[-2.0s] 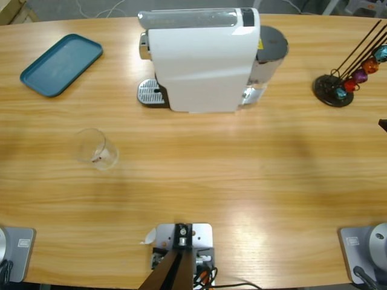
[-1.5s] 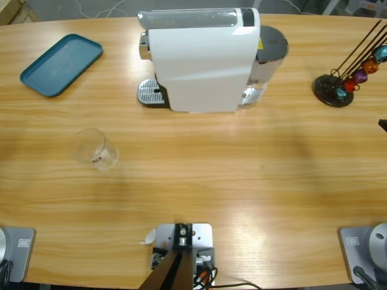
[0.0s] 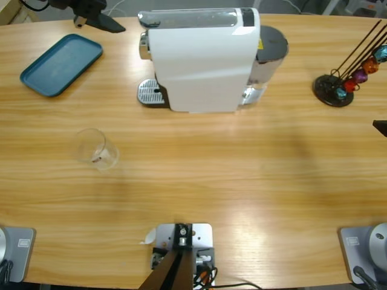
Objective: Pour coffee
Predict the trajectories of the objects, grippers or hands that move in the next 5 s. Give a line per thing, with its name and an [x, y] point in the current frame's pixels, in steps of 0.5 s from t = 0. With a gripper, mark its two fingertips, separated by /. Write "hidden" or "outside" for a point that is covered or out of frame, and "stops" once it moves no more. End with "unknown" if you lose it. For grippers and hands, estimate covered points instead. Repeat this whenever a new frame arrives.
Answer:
silver coffee machine lid: [187, 19] [187, 19] [187, 19] [188, 18] [213, 5] [234, 6] stops
robot's left gripper: [113, 16]/outside [130, 14]/[135, 7] [132, 4]/[132, 4] outside outside outside [47, 23]/[79, 55] [45, 27]/[77, 59] [46, 30]/[78, 62] [47, 31]/[78, 63] [47, 33]/[79, 65]
robot's right gripper: outside [382, 126]/outside [382, 126]/outside [382, 126]/outside [382, 126]/outside outside [381, 63]/outside [375, 60]/outside [378, 63]/outside [385, 59]/outside [385, 60]/[385, 60]

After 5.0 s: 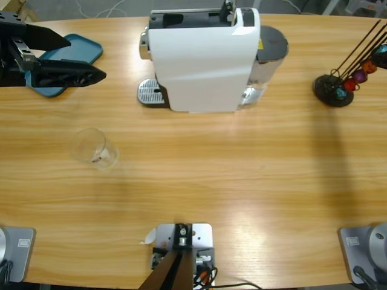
teal coffee capsule: [380, 53] hidden hidden [337, 4] hidden [161, 15] [167, 13] [164, 13] hidden hidden hidden
robot's left gripper: [47, 33]/[79, 65] [52, 46]/[83, 79] [54, 51]/[84, 84] [44, 58]/[72, 93] outside/[22, 97] outside/[21, 100] outside/[21, 100] outside/[22, 101] outside/[22, 100] outside/[12, 99] outside/[3, 99]
robot's right gripper: [385, 60]/[385, 60] outside outside [340, 3]/[340, 3] [160, 4]/[160, 4] [174, 16]/[174, 16] [176, 19]/[176, 19] [169, 35]/outside [170, 21]/[177, 6] [221, 2]/[221, 2] outside

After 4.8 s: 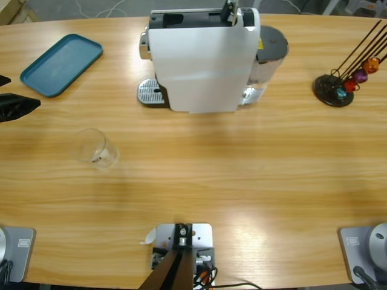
silver coffee machine lid: [235, 6] [230, 6] [226, 6] [222, 6] [213, 5] [200, 6] [187, 10] [187, 13] [187, 15] [187, 17] [187, 19]
robot's left gripper: outside/[3, 99] outside/[7, 104] outside/[8, 107] outside/[10, 109] outside/[10, 109] outside/[13, 113] outside/[17, 119] stops
robot's right gripper: outside outside outside outside outside [177, 4]/[177, 4] [169, 1]/[169, 1] [147, 13]/[147, 13] [151, 16]/[151, 16] [151, 21]/[151, 21] [128, 22]/[169, 22]

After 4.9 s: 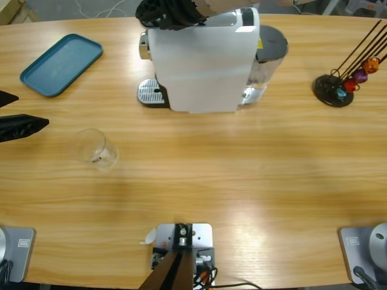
clear glass cup: [95, 149] [95, 149] [95, 149] [95, 149] [99, 140] [104, 132] [104, 132] [104, 132] [104, 132] [102, 132] [98, 124]
robot's left gripper: outside/[17, 119] outside/[16, 113] [16, 134]/[43, 149] [53, 154]/[80, 172] [79, 153]/[94, 161] [74, 150]/[104, 165] [75, 145]/[104, 164] [81, 130]/[111, 147] [86, 129]/[116, 143] [96, 126]/[108, 131] [89, 122]/[99, 128]
robot's right gripper: [151, 24]/[151, 24] outside [234, 40]/[271, 20] [249, 48]/[286, 27] [249, 54]/[286, 33] [249, 54]/[286, 33] [249, 54]/[286, 33] [246, 57]/[283, 36] [236, 59]/[273, 39] [235, 61]/[272, 41] [232, 60]/[268, 42]

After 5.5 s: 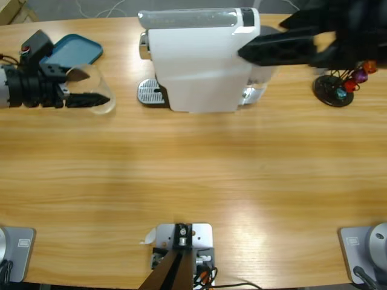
clear glass cup: [90, 88] [120, 76] [135, 77] [144, 77] stops
robot's left gripper: [82, 77]/[89, 88] [115, 64]/[120, 73] [135, 64]/[140, 74] [141, 58]/[150, 74] [137, 59]/[151, 81] [132, 66]/[146, 89] [68, 73]/[85, 103] [53, 90]/[69, 123] [43, 88]/[61, 123] [43, 91]/[61, 126] [44, 94]/[62, 130]
robot's right gripper: [254, 50]/[291, 26] [321, 46]/[352, 14] [325, 50]/[357, 21] [321, 62]/[352, 32] [321, 59]/[353, 31] [321, 58]/[353, 30] outside outside outside [254, 2]/[254, 2] [253, 8]/[253, 8]

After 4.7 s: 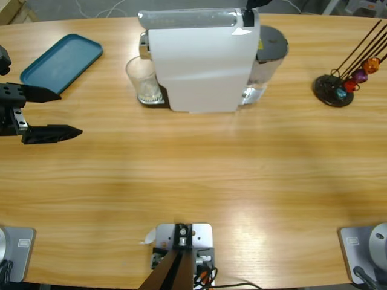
robot's left gripper: [44, 92]/[61, 128] [44, 95]/[62, 130] [40, 93]/[58, 129] [31, 91]/[50, 129] [33, 94]/[51, 132] [26, 85]/[45, 126] [23, 78]/[43, 120] [23, 79]/[44, 120] [22, 78]/[43, 119] outside/[23, 96] outside/[21, 94]
robot's right gripper: [254, 6]/[254, 6] [233, 7]/[273, 1] [294, 8]/outside [324, 106]/[353, 79] [326, 114]/[354, 86] [328, 125]/[356, 96] stops

